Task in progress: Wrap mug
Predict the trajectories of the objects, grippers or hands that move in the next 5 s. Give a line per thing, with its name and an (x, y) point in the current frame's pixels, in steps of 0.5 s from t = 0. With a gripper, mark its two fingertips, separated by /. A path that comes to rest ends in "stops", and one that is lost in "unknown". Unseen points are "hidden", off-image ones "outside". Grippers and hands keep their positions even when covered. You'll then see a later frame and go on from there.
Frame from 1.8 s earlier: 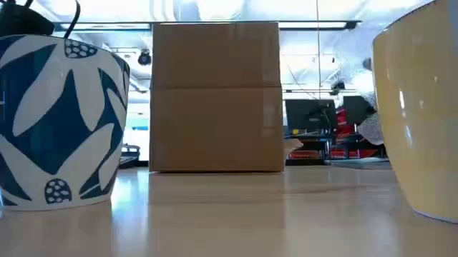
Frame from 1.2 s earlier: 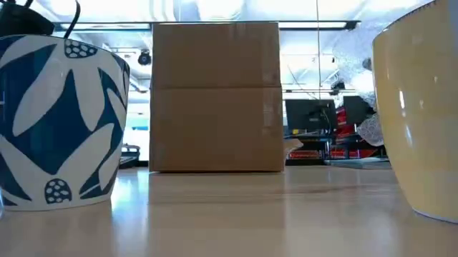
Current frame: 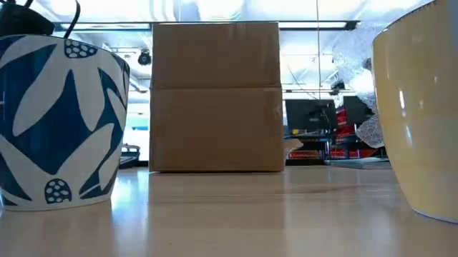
clear bubble wrap sheet: (383, 84) (383, 84) (383, 84) (382, 85) (382, 86) (380, 89) (338, 92) (277, 110) (262, 118) (259, 122) (258, 133)
left gripper: outside (89, 56)/(82, 57) (136, 47)/(127, 53) (228, 45)/(217, 52) (321, 43)/(306, 52) (351, 53)/(339, 56) (251, 37)/(246, 38) (165, 38)/(162, 40) (129, 65)/(126, 67) (102, 98)/(99, 100) (82, 118)/(75, 118)
right gripper: (374, 64)/(364, 64) (374, 64)/(364, 64) (374, 64)/(364, 64) (374, 64)/(364, 64) (374, 63)/(364, 63) (374, 63)/(364, 63) (369, 22)/(368, 25) (349, 19)/(350, 24) (356, 63)/(358, 66) (371, 115)/(374, 116) (379, 143)/(385, 143)

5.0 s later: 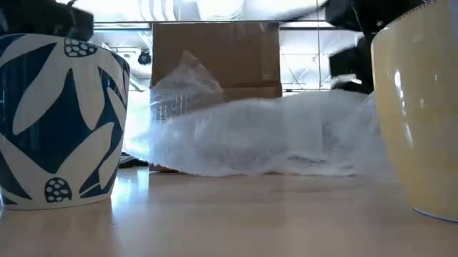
blue and white floral mug: (57, 121) (57, 121) (57, 121) (57, 121) (57, 121) (57, 121) (57, 121) (57, 121) (57, 121) (102, 80) (161, 101)
clear bubble wrap sheet: (258, 133) (255, 141) (252, 145) (250, 147) (250, 148) (247, 151) (235, 153) (230, 152) (229, 151) (226, 150) (221, 152)
left gripper: (82, 118)/(75, 118) (119, 71)/(113, 64) (131, 111)/(116, 106) (71, 137)/(56, 136) (11, 114)/(0, 114) (68, 150)/(61, 150) (17, 102)/(10, 102) (83, 49)/(70, 54) (103, 73)/(85, 77) (124, 39)/(111, 43) (170, 70)/(160, 73)
right gripper: (379, 143)/(385, 143) (361, 140)/(373, 140) (347, 153)/(358, 154) (338, 153)/(346, 154) (286, 106)/(290, 109) (347, 150)/(356, 151) (332, 151)/(344, 153) (313, 141)/(321, 142) (313, 140)/(320, 141) (316, 140)/(323, 142) (324, 144)/(333, 145)

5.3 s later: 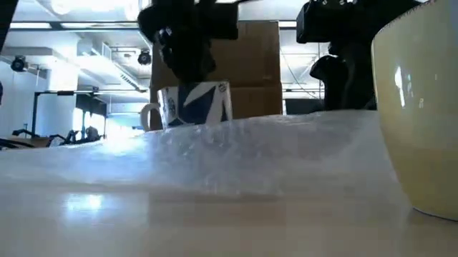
blue and white floral mug: (197, 124) (206, 132) stops
clear bubble wrap sheet: (218, 154) (218, 155) (216, 157) (209, 155) (199, 150) (189, 144) (185, 142) (183, 139) (182, 138) (174, 136) (172, 136)
left gripper: (200, 101)/(192, 103) (196, 82)/(188, 83) (169, 96)/(164, 98) (167, 102)/(154, 109) (181, 82)/(156, 93) (194, 61)/(158, 77) (201, 75)/(162, 89) (203, 90)/(165, 103) (204, 93)/(166, 106) (198, 94)/(165, 107) (196, 94)/(163, 107)
right gripper: (331, 146)/(340, 148) (353, 113)/(366, 115) (368, 112)/(380, 113) (339, 112)/(348, 115) (291, 91)/(299, 94) (242, 70)/(250, 73) (224, 64)/(233, 68) (219, 57)/(231, 61) (266, 67)/(274, 73) (243, 57)/(260, 66) (231, 52)/(248, 59)

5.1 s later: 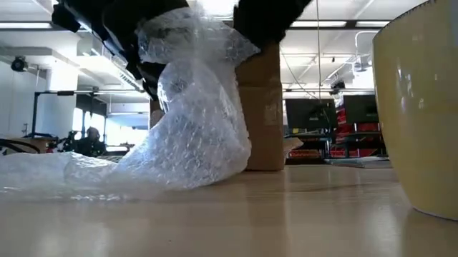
clear bubble wrap sheet: (172, 136) (174, 136) (177, 136) (179, 136) (177, 138) (175, 140) (173, 140) (170, 139) (165, 134) (147, 113) (161, 114)
left gripper: (196, 94)/(163, 107) (198, 93)/(166, 106) (200, 92)/(168, 105) (202, 91)/(170, 104) (200, 91)/(170, 105) (184, 74)/(153, 88) (130, 84)/(99, 94) (57, 159)/(39, 158) (67, 141)/(61, 141) (174, 56)/(168, 59) (202, 74)/(197, 76)
right gripper: (230, 51)/(247, 59) (234, 58)/(250, 65) (237, 64)/(254, 72) (240, 70)/(258, 79) (236, 61)/(251, 69) (224, 75)/(240, 84) (222, 81)/(238, 88) (223, 84)/(240, 89) (223, 84)/(240, 89) (223, 84)/(240, 89) (227, 73)/(240, 79)

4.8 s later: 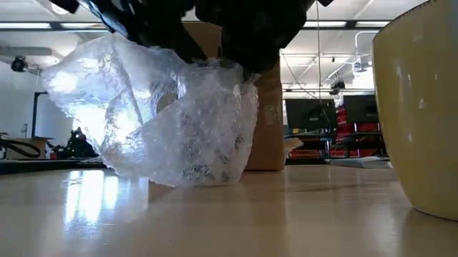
clear bubble wrap sheet: (159, 113) (163, 116) (163, 116) (164, 117) (164, 118) (171, 114) (187, 114) (196, 116) (199, 117) (202, 121) (206, 121)
left gripper: (206, 67)/(200, 70) (197, 84)/(191, 86) (197, 84)/(191, 86) (170, 72)/(159, 74) (144, 60)/(127, 62) (124, 69)/(107, 72) (154, 81)/(136, 87) (180, 82)/(162, 90) (176, 75)/(155, 84) (159, 56)/(130, 72) (165, 82)/(140, 101)
right gripper: (223, 84)/(240, 89) (233, 57)/(241, 63) (216, 68)/(229, 70) (220, 75)/(235, 78) (224, 83)/(241, 87) (225, 86)/(243, 90) (226, 87)/(244, 91) (214, 66)/(243, 70) (208, 56)/(243, 60) (222, 86)/(245, 89) (220, 86)/(243, 89)

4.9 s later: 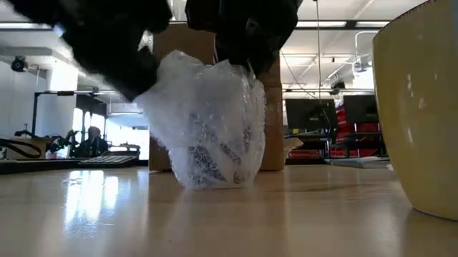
clear bubble wrap sheet: (205, 120) (213, 124) (213, 120) (213, 118) (211, 117) (213, 121) (214, 122) (215, 122) (202, 120) stops
left gripper: (156, 82)/(131, 102) (200, 83)/(177, 95) (194, 82)/(173, 95) (190, 80)/(169, 92) (162, 59)/(133, 80) (197, 78)/(169, 93) (208, 85)/(181, 96) (208, 86)/(182, 96) (193, 79)/(169, 91) (190, 77)/(166, 90) (155, 79)/(128, 95)
right gripper: (220, 86)/(243, 89) (220, 86)/(243, 89) (227, 79)/(248, 82) (224, 82)/(249, 85) (222, 84)/(249, 87) (222, 85)/(249, 88) (237, 94)/(257, 99) (257, 105)/(267, 112) (254, 120)/(258, 126) (224, 66)/(253, 72) (223, 70)/(244, 76)

